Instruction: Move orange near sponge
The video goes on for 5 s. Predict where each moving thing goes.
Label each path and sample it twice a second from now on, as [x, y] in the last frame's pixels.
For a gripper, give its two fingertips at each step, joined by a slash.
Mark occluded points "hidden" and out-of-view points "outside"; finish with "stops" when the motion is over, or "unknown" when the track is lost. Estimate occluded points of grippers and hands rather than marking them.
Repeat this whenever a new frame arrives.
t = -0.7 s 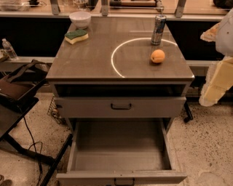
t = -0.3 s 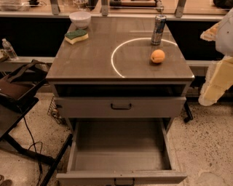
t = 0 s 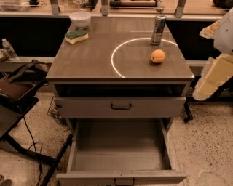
orange: [158, 56] [158, 56] [158, 56] [158, 56] [158, 56] [158, 56] [158, 56] [158, 56] [158, 56] [157, 55] [150, 47]
robot gripper: [198, 97]/[201, 34] [189, 79]/[207, 23] [183, 69]/[207, 17] [177, 64]/[202, 15] [168, 61]/[191, 20] [160, 63]/[181, 29] [154, 65]/[174, 35] [150, 68]/[165, 44] [149, 63]/[158, 48] [150, 60]/[155, 49] [143, 53]/[149, 41]

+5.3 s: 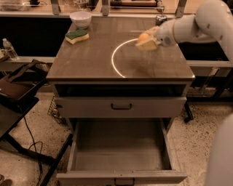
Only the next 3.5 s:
orange: [145, 40] [127, 28] [114, 25] [106, 30] [96, 36] [89, 39] stops
robot gripper: [137, 46]/[144, 33] [120, 34]/[128, 22] [107, 30]/[115, 20] [100, 35]/[107, 25] [90, 41]/[96, 31] [83, 44]/[90, 35] stops

